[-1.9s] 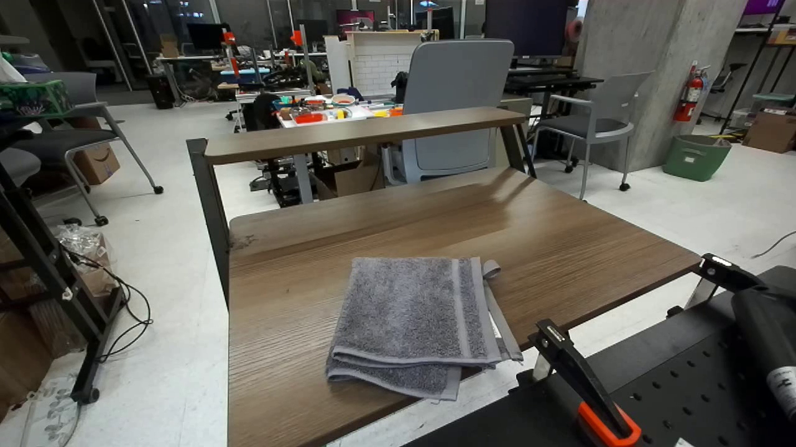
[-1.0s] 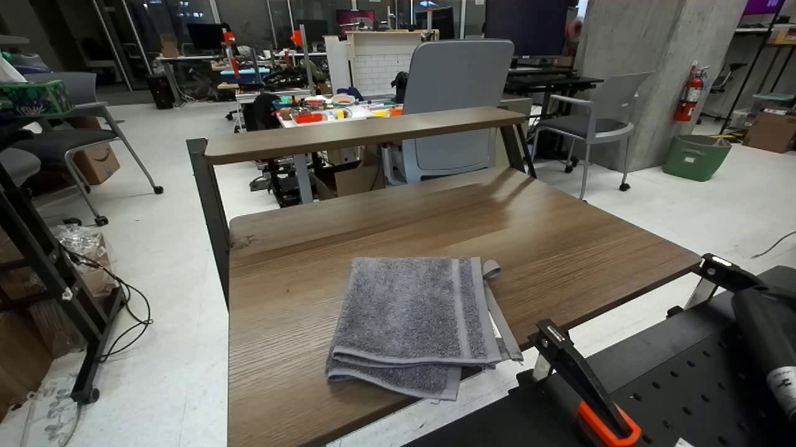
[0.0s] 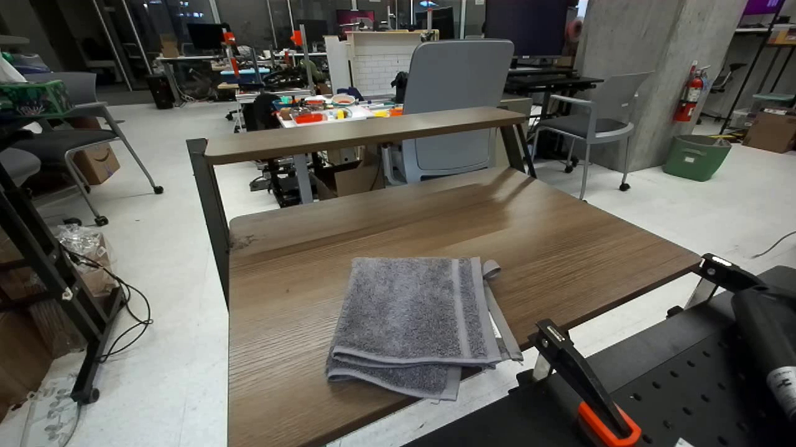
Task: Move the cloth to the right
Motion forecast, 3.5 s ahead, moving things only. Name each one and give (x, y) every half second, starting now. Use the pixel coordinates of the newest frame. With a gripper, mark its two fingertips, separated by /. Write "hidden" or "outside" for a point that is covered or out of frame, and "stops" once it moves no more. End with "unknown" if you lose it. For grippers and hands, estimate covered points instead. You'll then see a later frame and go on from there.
gray folded cloth: (419, 323) (419, 323) (419, 323) (419, 323) (419, 323) (423, 303) (474, 270) (532, 245)
gripper: outside (653, 33)/(519, 10) (604, 152)/(498, 151) (547, 250)/(454, 259) (483, 306)/(404, 317) (463, 300)/(394, 310) (508, 272)/(446, 278) (579, 253)/(519, 254)

